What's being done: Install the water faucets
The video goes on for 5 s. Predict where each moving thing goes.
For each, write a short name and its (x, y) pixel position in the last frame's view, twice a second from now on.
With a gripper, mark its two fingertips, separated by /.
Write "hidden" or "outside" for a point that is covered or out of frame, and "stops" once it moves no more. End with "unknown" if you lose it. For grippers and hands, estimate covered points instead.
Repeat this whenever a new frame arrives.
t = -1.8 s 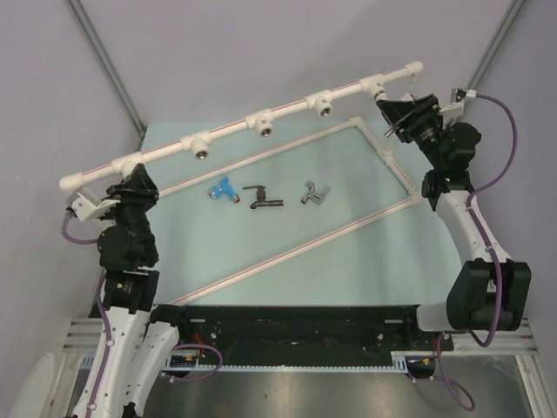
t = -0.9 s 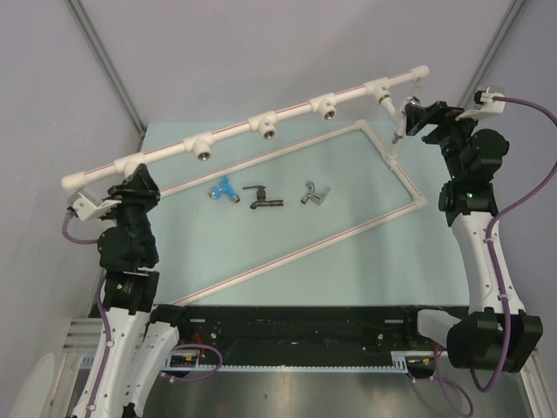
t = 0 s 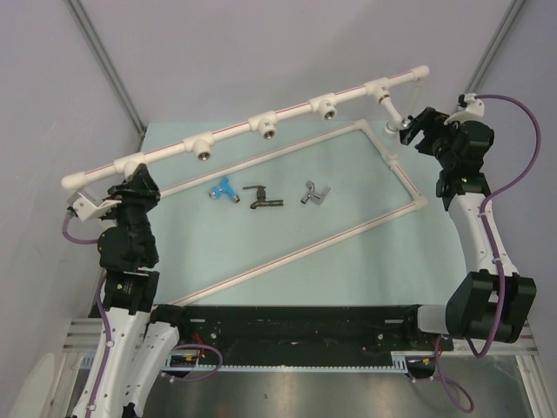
robot's right gripper: (399, 124)/(424, 130) (393, 125)/(418, 130) (411, 115)/(446, 116) (414, 110)/(447, 113) (418, 112)/(449, 117) (402, 108)/(431, 113) (408, 112)/(446, 107) (384, 134)/(417, 110) (393, 136)/(419, 111) (392, 124)/(406, 113) (390, 122)/(397, 120)

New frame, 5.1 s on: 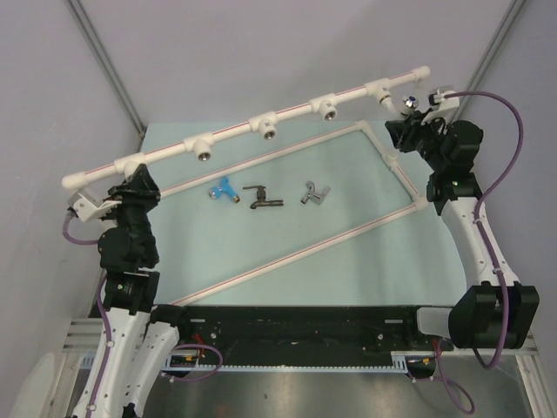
robot's right gripper: (389, 122)/(396, 120) (397, 114)/(405, 122) (419, 104)/(438, 112) (413, 113)/(431, 124) (392, 127)/(410, 136) (404, 127)/(426, 136) (415, 120)/(448, 121) (397, 118)/(423, 116) (387, 125)/(414, 117) (387, 121)/(392, 121) (394, 118)/(392, 123)

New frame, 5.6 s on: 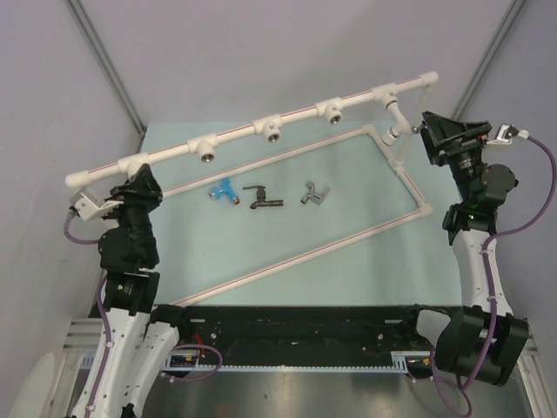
robot's right gripper: (426, 112)/(424, 127) (407, 111)/(445, 109) (391, 142)/(419, 117) (409, 140)/(429, 114) (408, 131)/(426, 118) (392, 129)/(409, 129) (392, 130)/(391, 138) (411, 124)/(415, 137) (406, 127)/(438, 126) (391, 136)/(427, 119) (385, 122)/(409, 111)

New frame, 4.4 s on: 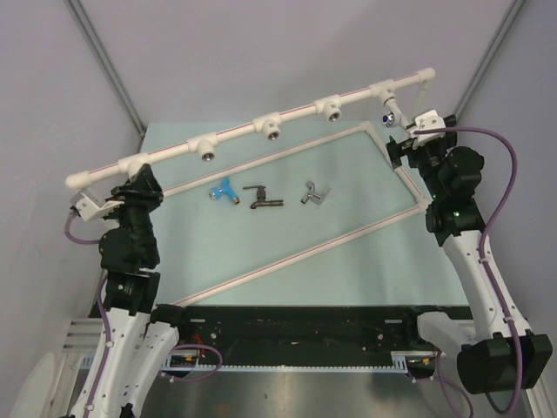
robot's left gripper: (136, 172)/(146, 164) (136, 172)/(146, 164) (136, 172)/(145, 164) (137, 172)/(146, 164) (137, 172)/(146, 164) (137, 172)/(146, 164) (137, 172)/(146, 164) (137, 172)/(146, 164) (136, 173)/(146, 165) (115, 174)/(143, 160) (88, 217)/(124, 211)
robot's right gripper: (393, 136)/(429, 119) (384, 125)/(412, 111) (398, 113)/(406, 113) (405, 110)/(409, 118) (433, 99)/(450, 109) (422, 107)/(439, 118) (421, 108)/(439, 119) (426, 111)/(451, 122) (425, 117)/(456, 120) (435, 153)/(474, 153) (441, 190)/(485, 190)

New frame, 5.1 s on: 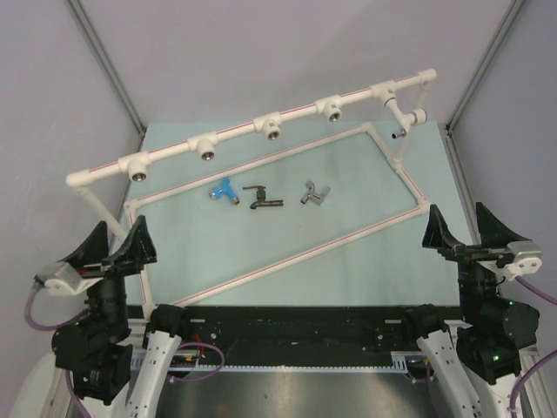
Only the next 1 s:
robot's left gripper: (103, 220)/(139, 215) (150, 227)/(182, 222) (160, 223)/(191, 222)
robot's right gripper: (434, 202)/(477, 200) (411, 215)/(450, 208) (406, 215)/(444, 209)

